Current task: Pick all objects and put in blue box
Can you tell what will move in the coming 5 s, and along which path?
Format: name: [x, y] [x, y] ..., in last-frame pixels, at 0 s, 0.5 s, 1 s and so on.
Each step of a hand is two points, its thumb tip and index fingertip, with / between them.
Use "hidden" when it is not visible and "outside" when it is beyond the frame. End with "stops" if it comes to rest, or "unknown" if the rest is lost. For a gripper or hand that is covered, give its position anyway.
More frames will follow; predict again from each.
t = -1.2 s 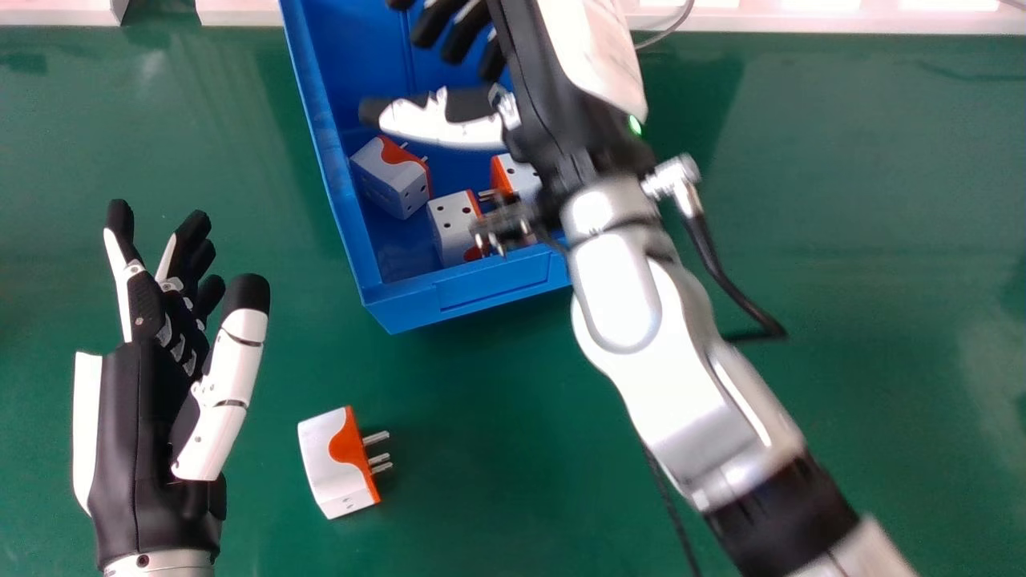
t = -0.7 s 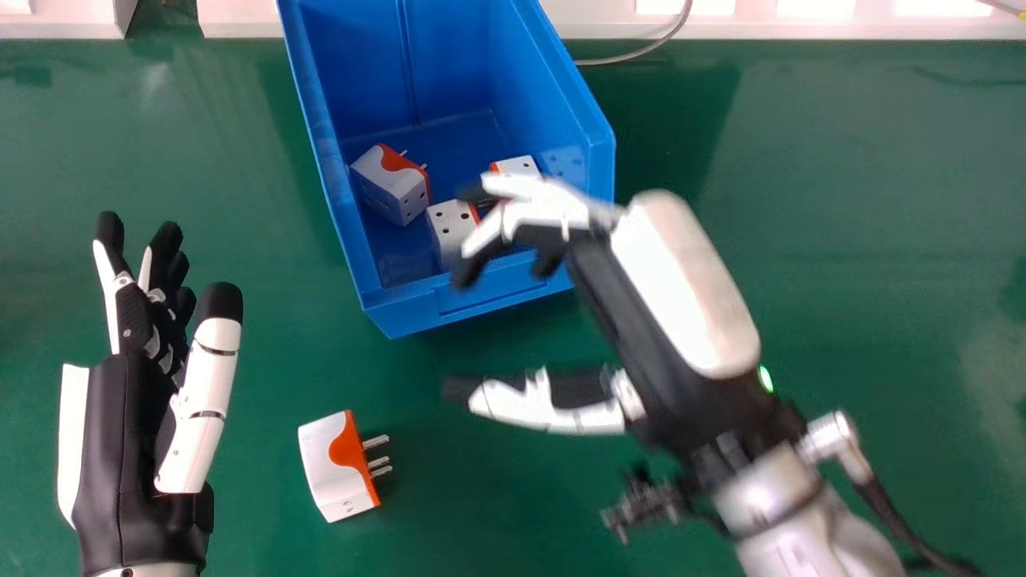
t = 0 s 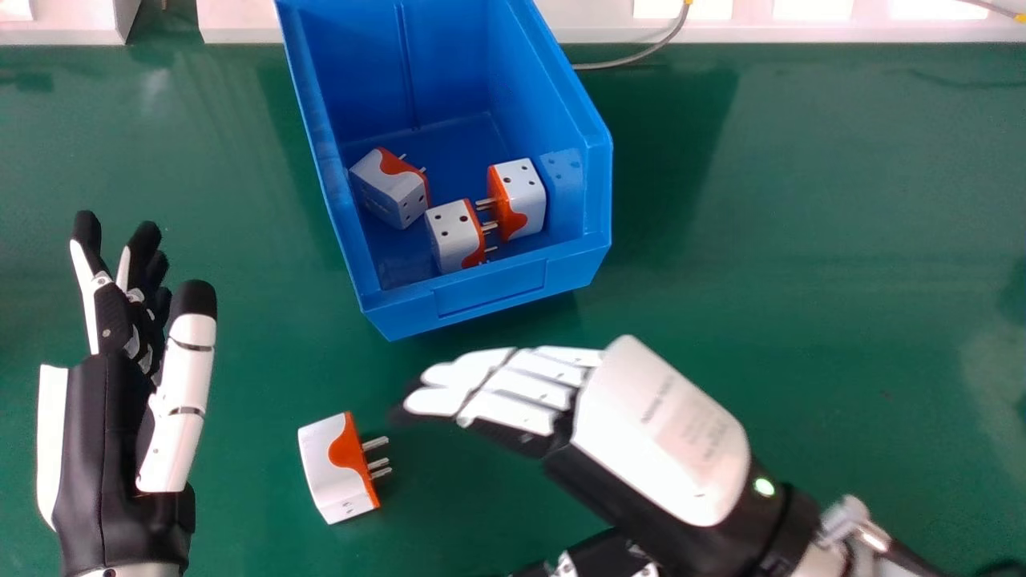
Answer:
white and orange plug adapter: [341, 463] [341, 463] [341, 463] [341, 463] [341, 463] [341, 463] [341, 463] [341, 460] [345, 460] [355, 492] [432, 463]
left robot hand: [194, 290]/[87, 220] [179, 286]/[72, 219] [164, 283]/[58, 218] [164, 287]/[56, 224] [165, 295]/[51, 232] [165, 292]/[48, 228] [172, 292]/[56, 229] [170, 293]/[56, 231] [173, 295]/[53, 232] [174, 292]/[54, 229] [167, 279]/[48, 216]
right robot hand: [494, 575]/[398, 415] [429, 575]/[306, 427] [365, 575]/[214, 439] [314, 566]/[202, 407] [348, 534]/[261, 396] [361, 550]/[279, 418] [359, 563]/[281, 434] [349, 519]/[305, 412] [367, 515]/[317, 416] [382, 550]/[327, 446] [448, 530]/[407, 407]

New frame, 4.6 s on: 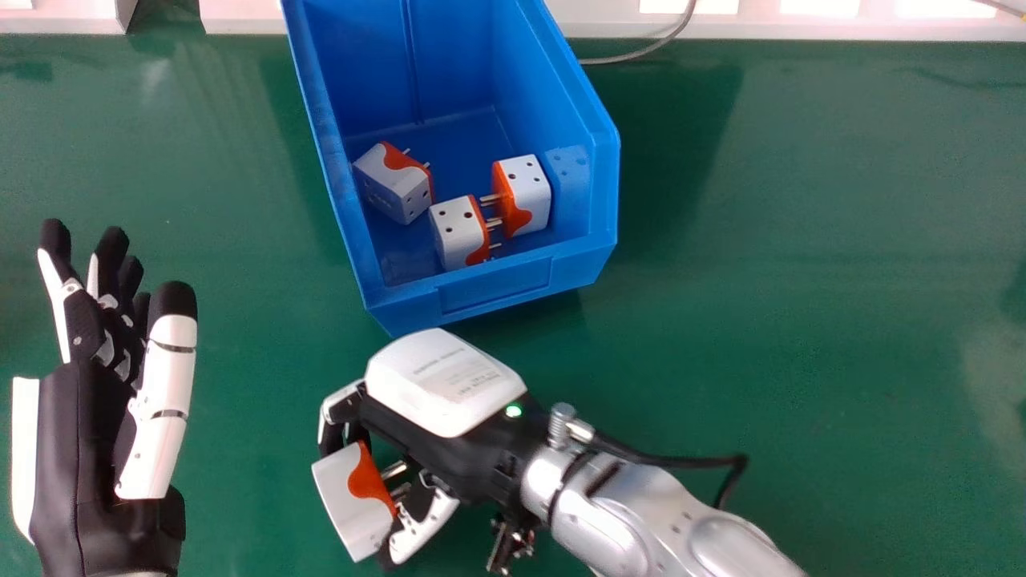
white and orange plug adapter: [357, 500] [451, 454] [436, 284] [398, 155] [401, 119] [418, 141] [418, 160] [423, 173] [426, 184] [430, 184] [424, 191]
white and orange plug adapter: [391, 183] [391, 183] [391, 183] [391, 183] [391, 183] [391, 183] [391, 183] [377, 165] [369, 147] [374, 147] [367, 155]
left robot hand: [175, 292]/[54, 228] [165, 276]/[46, 213] [188, 265]/[68, 200] [192, 271]/[75, 205] [178, 288]/[67, 223] [181, 298]/[64, 236] [178, 303]/[61, 240] [183, 297]/[66, 234] [197, 284]/[72, 216] [218, 266]/[90, 194] [239, 273]/[118, 195]
right robot hand: [385, 559]/[329, 454] [463, 523]/[426, 396] [441, 357]/[414, 224] [405, 228]/[382, 98] [415, 189]/[391, 72] [436, 204]/[412, 93] [436, 216]/[414, 109] [393, 200]/[401, 40] [410, 183]/[414, 0] [404, 171]/[433, 0] [514, 294]/[585, 96]

